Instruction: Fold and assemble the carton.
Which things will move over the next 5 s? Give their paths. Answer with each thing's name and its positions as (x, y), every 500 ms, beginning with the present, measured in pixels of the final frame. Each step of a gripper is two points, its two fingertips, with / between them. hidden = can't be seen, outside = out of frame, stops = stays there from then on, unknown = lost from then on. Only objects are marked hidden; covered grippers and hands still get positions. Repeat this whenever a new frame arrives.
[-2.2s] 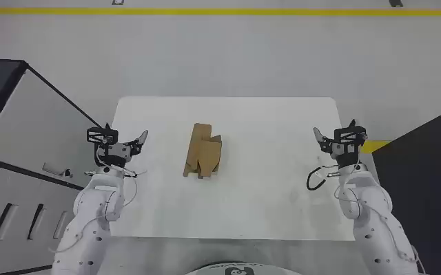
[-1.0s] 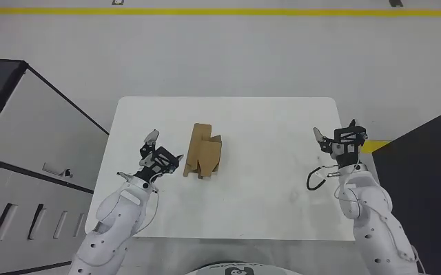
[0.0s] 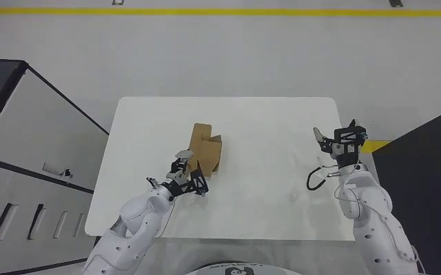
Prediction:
brown cardboard carton: (203, 151) (203, 151) (203, 151) (203, 151) (203, 151) (204, 149) (204, 147) (203, 154) (207, 152) (214, 153) (222, 153)
robot's left gripper: (187, 148)/(199, 180) (183, 151)/(202, 181) (179, 151)/(202, 179) (183, 152)/(202, 174) (189, 155)/(200, 168) (190, 155)/(201, 166) (192, 150)/(192, 150) (199, 145)/(199, 145) (202, 143)/(202, 143) (208, 141)/(208, 142) (216, 141)/(216, 141)
robot's right gripper: (310, 130)/(355, 123) (310, 130)/(355, 123) (310, 130)/(355, 123) (310, 130)/(355, 123) (310, 130)/(355, 123) (310, 130)/(355, 123) (310, 130)/(355, 123) (310, 130)/(355, 123) (301, 142)/(339, 122) (298, 157)/(328, 128) (284, 179)/(294, 146)

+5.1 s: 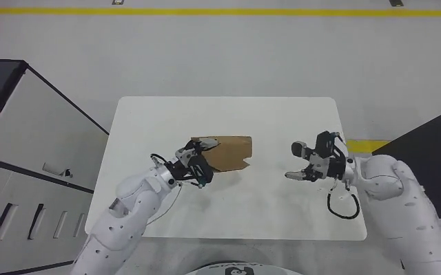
brown cardboard carton: (223, 153) (223, 152) (225, 149) (229, 147) (231, 149) (232, 150) (233, 152) (233, 152) (233, 152) (235, 152) (238, 150)
robot's right gripper: (285, 178)/(293, 146) (285, 178)/(293, 146) (278, 176)/(278, 147) (276, 168)/(271, 147) (276, 158)/(264, 150) (276, 154)/(262, 152) (272, 151)/(257, 150) (263, 150)/(251, 151) (252, 152)/(244, 153) (244, 154)/(239, 155) (239, 154)/(239, 154)

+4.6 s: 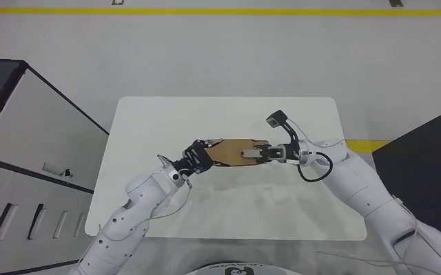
brown cardboard carton: (235, 152) (239, 149) (243, 147) (245, 150) (244, 157) (245, 162) (245, 166) (246, 169) (247, 168) (248, 166) (250, 159)
robot's left gripper: (222, 139)/(222, 139) (218, 132)/(225, 142) (190, 116)/(221, 152) (185, 115)/(218, 151) (189, 115)/(219, 150) (188, 112)/(219, 146) (193, 113)/(223, 149) (194, 112)/(225, 149) (204, 115)/(232, 154) (184, 106)/(218, 142) (174, 105)/(211, 139)
robot's right gripper: (242, 154)/(239, 154) (240, 154)/(240, 154) (249, 149)/(249, 149) (249, 152)/(249, 152) (248, 160)/(248, 160) (249, 165)/(248, 165) (246, 174)/(246, 174) (246, 176)/(246, 176) (245, 183)/(245, 183) (250, 171)/(250, 171) (253, 166)/(253, 166)

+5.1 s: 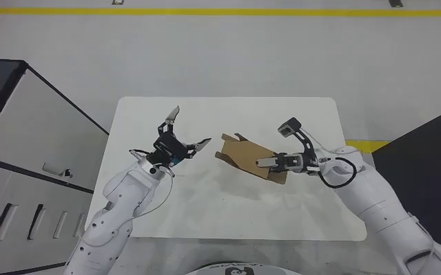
brown cardboard carton: (251, 158) (251, 154) (249, 150) (248, 149) (246, 151) (244, 149) (242, 146) stops
robot's left gripper: (174, 105)/(211, 140) (180, 110)/(216, 147) (188, 112)/(222, 151) (181, 108)/(216, 146) (188, 110)/(223, 148) (195, 115)/(228, 155) (199, 118)/(230, 159) (198, 119)/(230, 160) (198, 121)/(230, 163) stops
robot's right gripper: (255, 164)/(255, 164) (257, 160)/(257, 160) (255, 153)/(254, 153) (252, 151)/(252, 151) (250, 155)/(250, 155) (248, 152)/(247, 152) (246, 149)/(246, 149) (247, 145)/(247, 146) stops

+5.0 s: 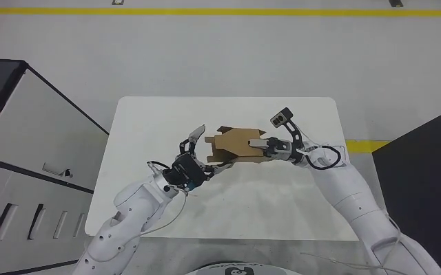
robot's left gripper: (200, 123)/(231, 165) (207, 125)/(236, 167) (196, 119)/(229, 159) (179, 116)/(209, 149) (198, 134)/(198, 135) (210, 147)/(210, 147) (223, 153)/(224, 153) (226, 153)/(226, 154) (231, 156)/(231, 157) (235, 158)/(235, 159) (229, 154)/(230, 154)
robot's right gripper: (247, 144)/(247, 145) (246, 143)/(246, 143) (250, 143)/(249, 143) (256, 140)/(256, 141) (257, 140)/(257, 140) (257, 138)/(257, 138) (253, 140)/(253, 140) (250, 144)/(250, 144) (248, 145)/(247, 145) (247, 147)/(246, 147) (250, 145)/(250, 145)

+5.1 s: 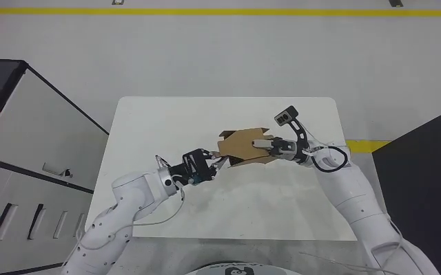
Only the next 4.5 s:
brown cardboard carton: (247, 146) (244, 150) (244, 151) (246, 148) (249, 146) (245, 150) (249, 146) (255, 138) (255, 139) (252, 143)
robot's left gripper: (229, 154)/(229, 154) (235, 157)/(235, 158) (237, 159)/(238, 159) (234, 156)/(234, 156) (231, 153)/(231, 154) (237, 156)/(237, 157) (233, 151)/(233, 152) (230, 150)/(230, 150) (236, 155)/(236, 155) (237, 157)/(238, 158)
robot's right gripper: (251, 145)/(250, 145) (247, 148)/(247, 148) (245, 150)/(245, 151) (251, 146)/(250, 146) (253, 145)/(253, 145) (250, 148)/(249, 148) (253, 145)/(252, 145) (260, 136)/(260, 136) (259, 139)/(258, 139) (255, 145)/(255, 145)

